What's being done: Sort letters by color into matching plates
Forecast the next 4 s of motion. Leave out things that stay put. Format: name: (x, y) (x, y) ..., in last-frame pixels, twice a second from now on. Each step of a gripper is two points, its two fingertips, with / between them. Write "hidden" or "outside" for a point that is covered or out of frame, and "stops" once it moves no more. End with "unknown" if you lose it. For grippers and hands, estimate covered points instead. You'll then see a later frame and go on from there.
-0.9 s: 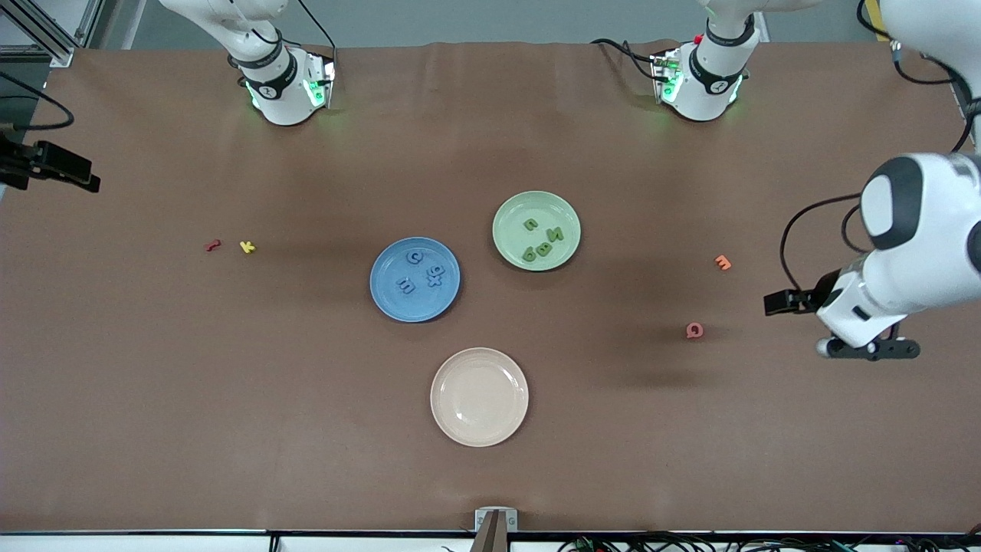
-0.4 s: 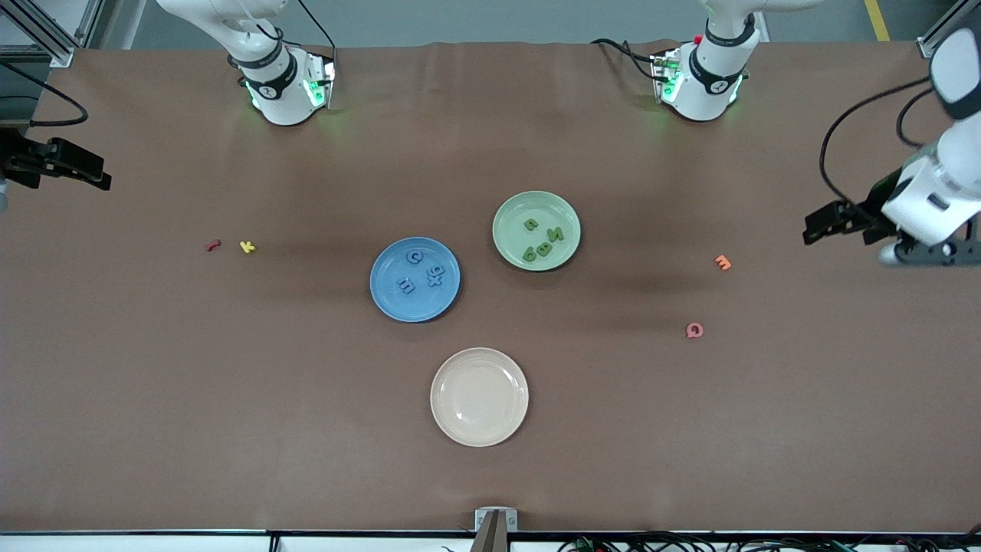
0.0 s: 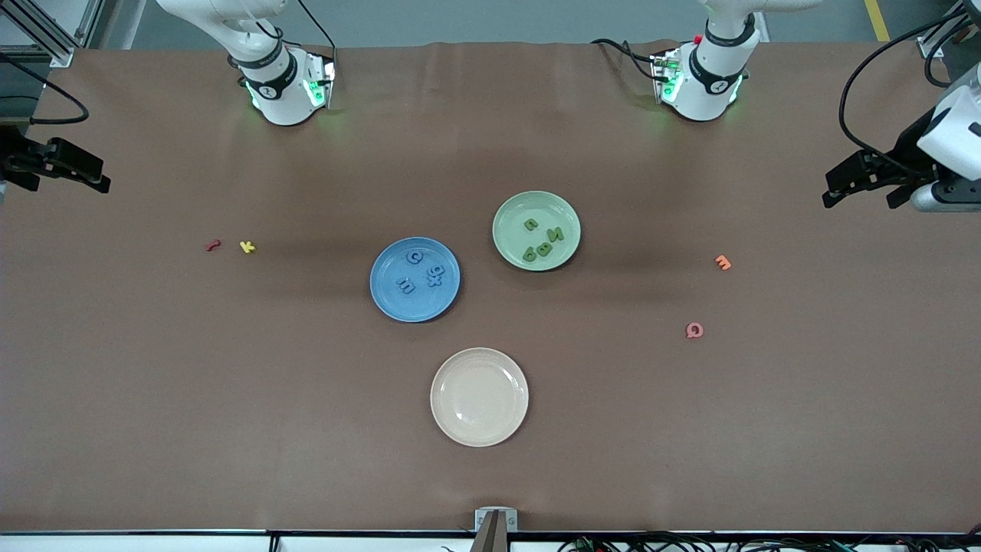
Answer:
robot's left gripper: (826, 205)/(884, 206) (832, 185)/(894, 187) (831, 222)/(894, 225) (835, 230)/(899, 232) (831, 225)/(896, 228) (829, 205)/(894, 209) stops

